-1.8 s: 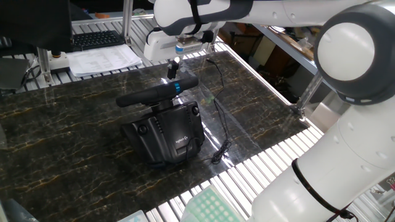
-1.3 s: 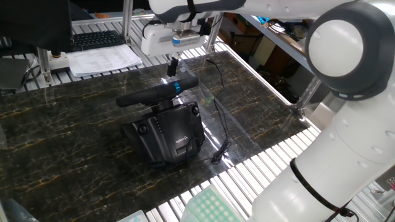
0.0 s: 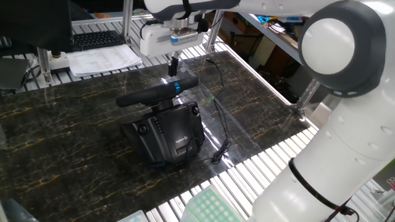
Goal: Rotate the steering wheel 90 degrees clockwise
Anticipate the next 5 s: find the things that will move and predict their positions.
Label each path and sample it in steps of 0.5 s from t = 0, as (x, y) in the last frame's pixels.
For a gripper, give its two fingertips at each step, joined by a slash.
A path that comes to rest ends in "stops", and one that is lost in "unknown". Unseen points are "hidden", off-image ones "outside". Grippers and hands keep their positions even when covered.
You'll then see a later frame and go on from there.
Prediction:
gripper: (172, 76)/(172, 76) (173, 76)/(173, 76) (169, 77)/(169, 77) (162, 78)/(162, 78) (153, 81)/(153, 81) (145, 80)/(145, 80) (142, 82)/(142, 82) (140, 85)/(140, 85) (138, 89)/(138, 89) (137, 94)/(137, 94) (137, 95)/(137, 95)

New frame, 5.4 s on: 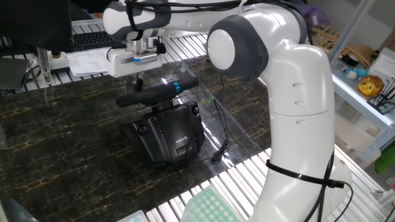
gripper: (138, 95)/(138, 95) (139, 100)/(139, 100) (139, 100)/(139, 100) (140, 99)/(140, 99) (145, 96)/(145, 96) (150, 94)/(150, 94) (150, 93)/(150, 93) (146, 95)/(146, 95) (144, 100)/(144, 100) (144, 97)/(144, 97) (147, 96)/(147, 96)

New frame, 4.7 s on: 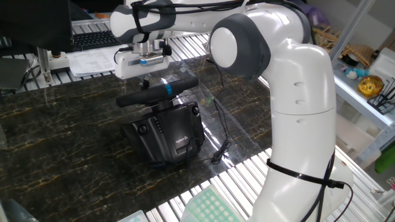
gripper: (144, 97)/(144, 97) (147, 96)/(147, 96) (152, 95)/(152, 95) (154, 96)/(154, 96) (155, 95)/(155, 95) (158, 95)/(158, 95) (158, 92)/(158, 92) (157, 92)/(157, 92) (158, 91)/(158, 91) (161, 90)/(161, 90) (165, 88)/(165, 88)

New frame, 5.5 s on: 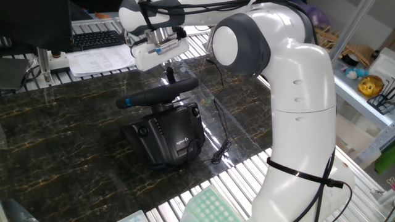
gripper: (172, 83)/(172, 83) (163, 84)/(163, 84) (153, 85)/(153, 85) (148, 88)/(148, 88) (141, 91)/(141, 91) (135, 95)/(135, 96) (132, 98)/(132, 98) stops

